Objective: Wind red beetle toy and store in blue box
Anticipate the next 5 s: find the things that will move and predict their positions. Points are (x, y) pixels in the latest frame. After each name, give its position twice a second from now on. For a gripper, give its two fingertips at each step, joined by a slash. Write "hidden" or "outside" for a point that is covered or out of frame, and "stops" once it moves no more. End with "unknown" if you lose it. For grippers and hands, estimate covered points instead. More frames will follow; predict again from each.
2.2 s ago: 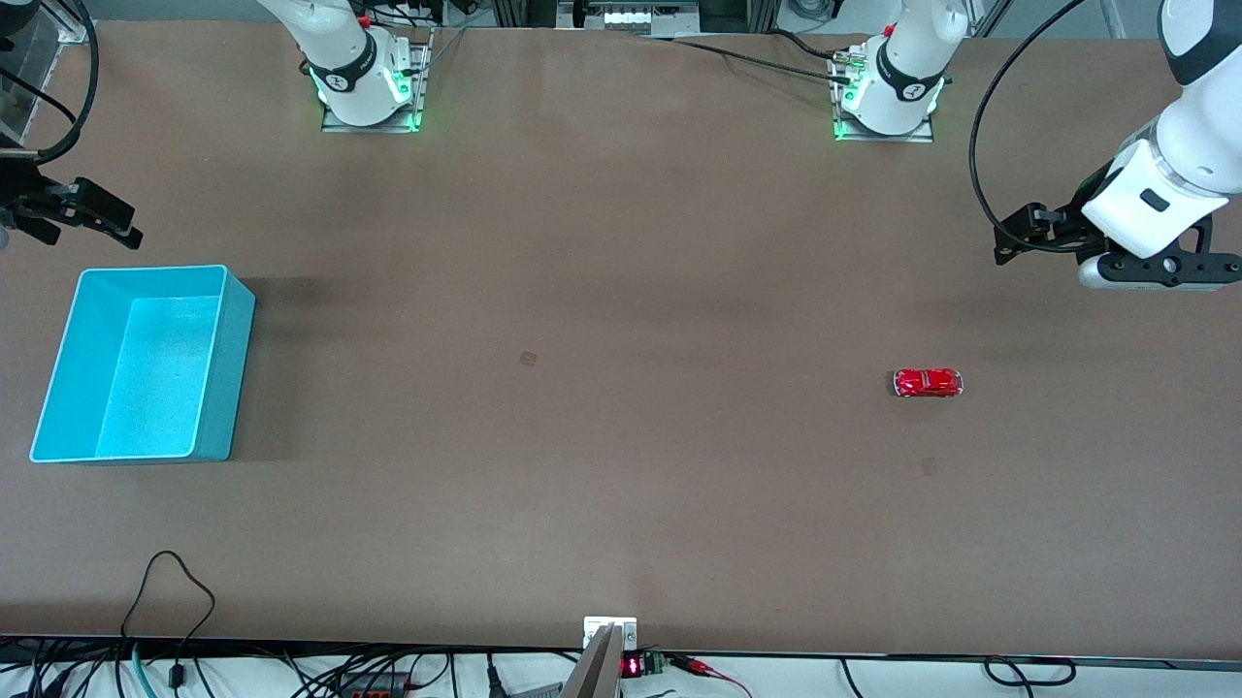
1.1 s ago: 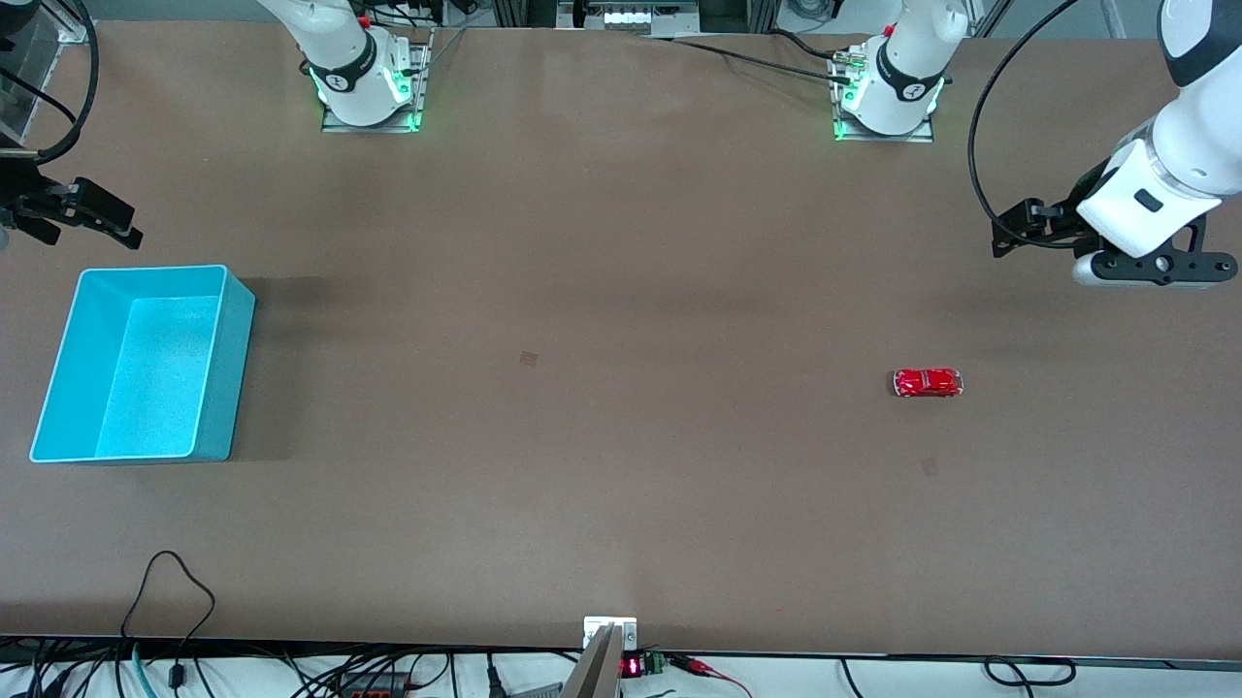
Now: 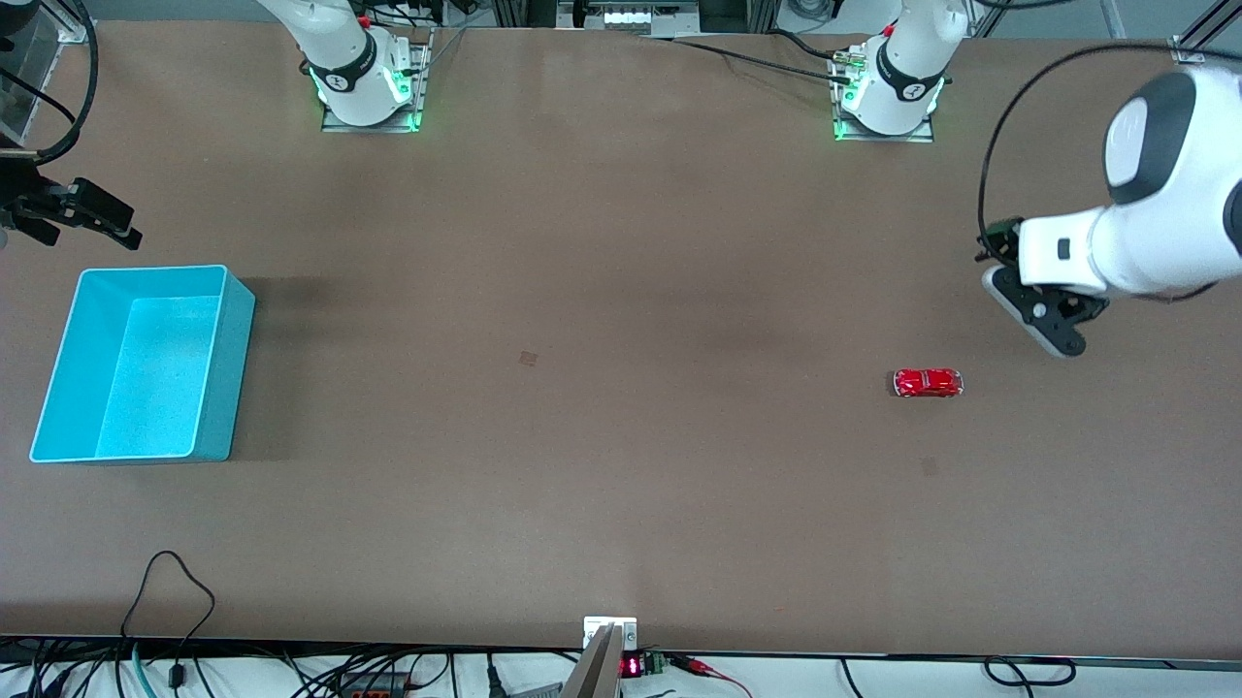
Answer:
red beetle toy car: (928, 384) (928, 384) (928, 384) (928, 384) (928, 384) (928, 384) (928, 384) (935, 384) (969, 384) (962, 385) (955, 385)
robot's left gripper: (983, 259)/(1030, 305) (982, 344)/(1003, 398) (955, 351)/(965, 402) (936, 353)/(944, 401) (932, 362)/(937, 395) (931, 369)/(933, 390) (931, 369)/(933, 390) (933, 369)/(935, 390) (982, 372)/(984, 393) (1010, 375)/(1013, 396) (1011, 371)/(1015, 403)

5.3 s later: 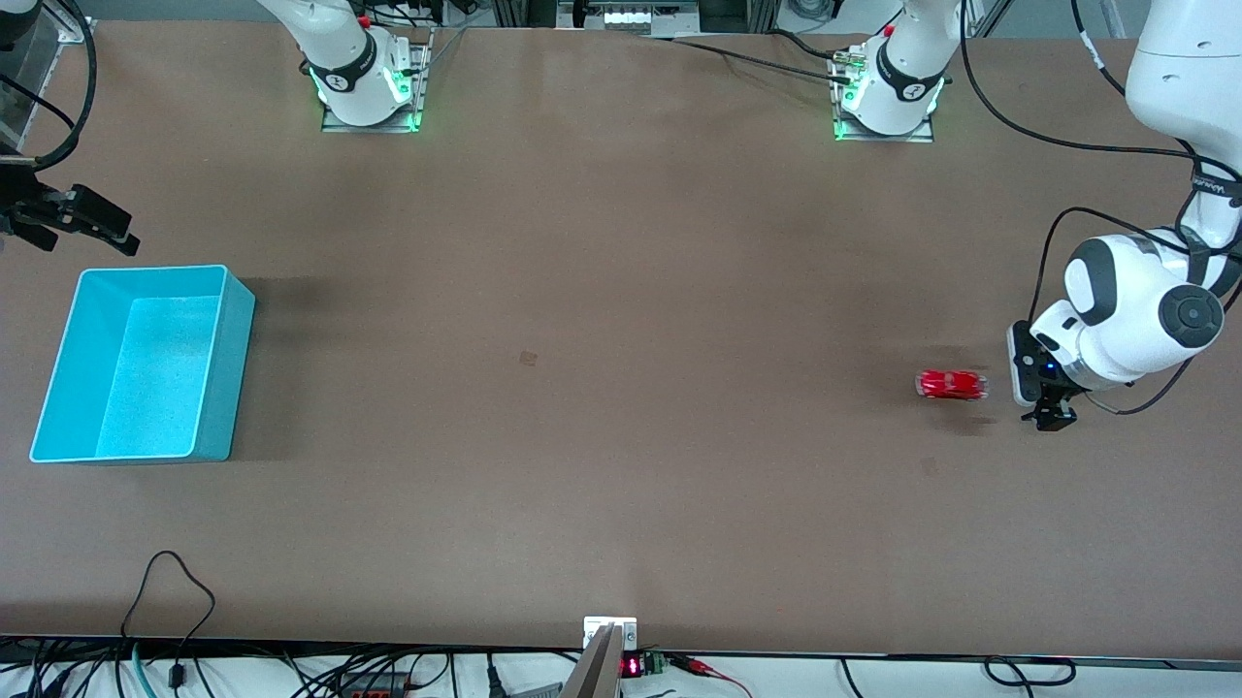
red beetle toy car: (951, 386) (746, 368) (542, 350) (414, 336) (298, 323) (285, 324) stops
robot's left gripper: (1020, 366)/(1027, 416) (1037, 346)/(1045, 400) (1060, 302)/(1081, 357) (1065, 271)/(1101, 323) (1055, 251)/(1107, 297) (1055, 256)/(1120, 294) (1037, 272)/(1115, 294) (1035, 309)/(1114, 312) (998, 308)/(1075, 305) (1002, 306)/(1079, 302) (999, 283)/(1074, 277)
robot's right gripper: (57, 245)/(132, 249) (57, 245)/(132, 249) (56, 245)/(131, 249) (56, 245)/(131, 250) (57, 245)/(132, 250) (57, 246)/(132, 251) (67, 258)/(141, 263) (97, 279)/(168, 278) (140, 307)/(204, 299) (168, 351)/(228, 329) (222, 359)/(263, 319)

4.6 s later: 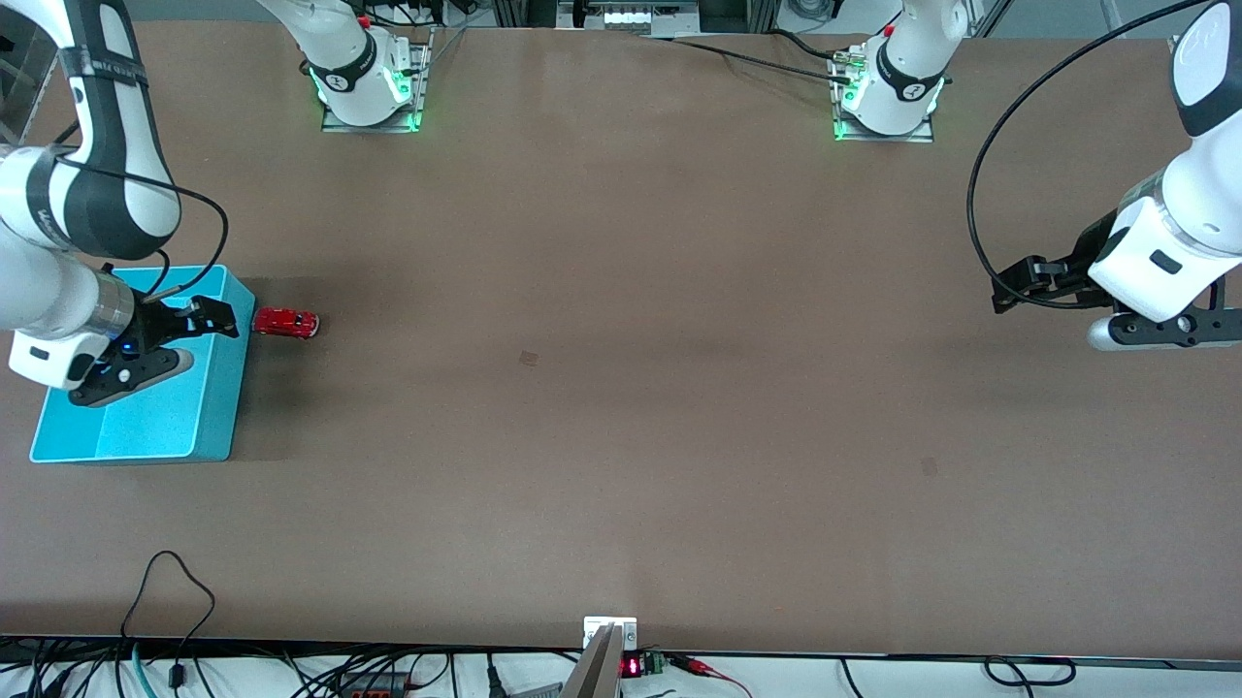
red beetle toy car: (285, 324) (285, 324) (285, 324) (285, 324) (285, 324) (284, 325) (269, 340) (240, 359) (216, 362) (195, 360) (175, 359)
robot's left gripper: (1000, 304)/(1076, 301) (999, 278)/(1075, 274) (997, 269)/(1073, 269) (988, 267)/(1064, 269) stops
robot's right gripper: (171, 355)/(230, 331) (229, 358)/(266, 317) (261, 353)/(279, 305) (277, 346)/(289, 299) (276, 349)/(288, 302) (285, 341)/(293, 308) (269, 350)/(280, 327) (222, 379)/(249, 361) (174, 365)/(204, 356) (125, 366)/(154, 363) (161, 366)/(186, 365)

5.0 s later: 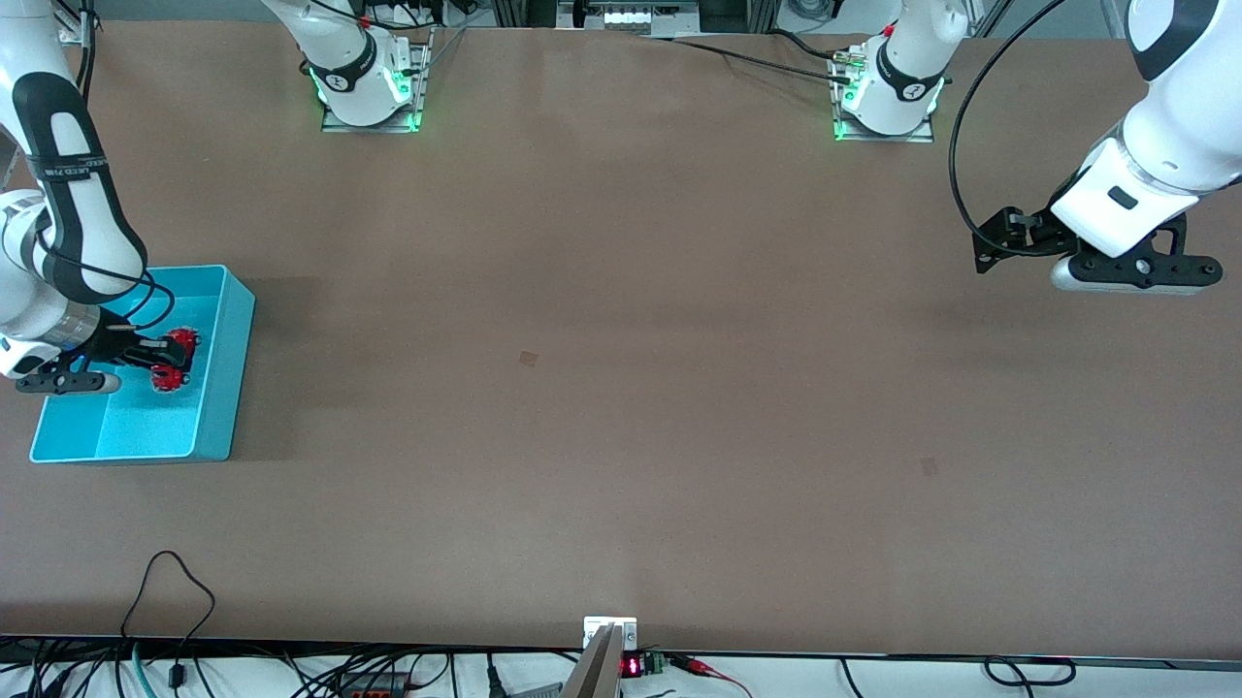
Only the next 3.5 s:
robot's right gripper: (160, 366)/(185, 365) (177, 372)/(201, 371) (138, 381)/(187, 379) (93, 377)/(151, 371) (78, 357)/(142, 353) (56, 299)/(125, 299) (56, 258)/(128, 264) (59, 246)/(130, 253)

